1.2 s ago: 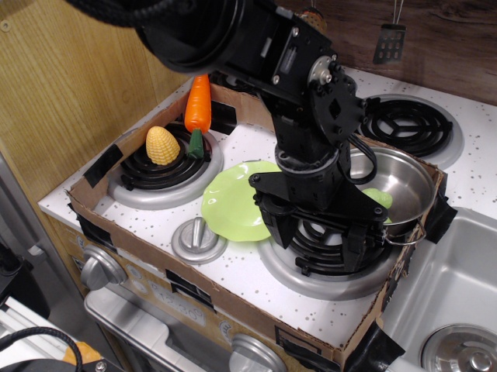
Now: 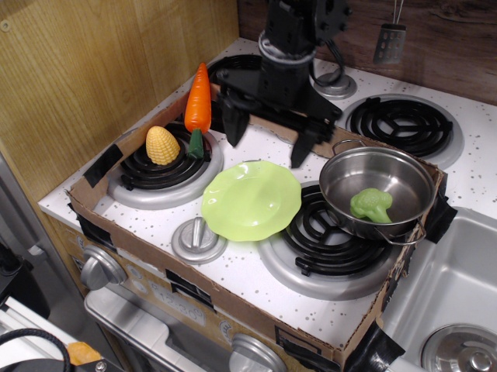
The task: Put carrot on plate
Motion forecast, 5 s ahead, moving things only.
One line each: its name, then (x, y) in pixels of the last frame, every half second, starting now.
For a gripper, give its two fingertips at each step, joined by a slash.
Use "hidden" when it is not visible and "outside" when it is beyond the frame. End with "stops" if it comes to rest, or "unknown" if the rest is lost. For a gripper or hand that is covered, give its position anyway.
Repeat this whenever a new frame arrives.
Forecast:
orange toy carrot: (198, 112) (198, 112) (198, 112) (201, 115) (199, 122) (207, 109) (228, 84) (222, 155) (238, 174) (246, 182) (242, 193)
black robot gripper: (234, 146)/(296, 167) (190, 107)/(242, 132) (184, 93)/(229, 123) (184, 100)/(226, 129) (182, 113)/(218, 134) (194, 107)/(226, 121) (211, 85)/(245, 98) (203, 163)/(243, 165) (220, 181)/(260, 180) (227, 184)/(273, 181) (229, 181)/(283, 176)

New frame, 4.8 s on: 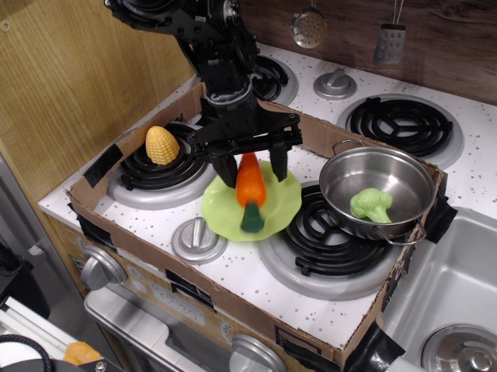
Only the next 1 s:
orange toy carrot: (251, 188) (229, 202) (225, 205)
black robot gripper: (231, 187)/(281, 181) (226, 173)/(286, 169) (229, 133)/(294, 135)

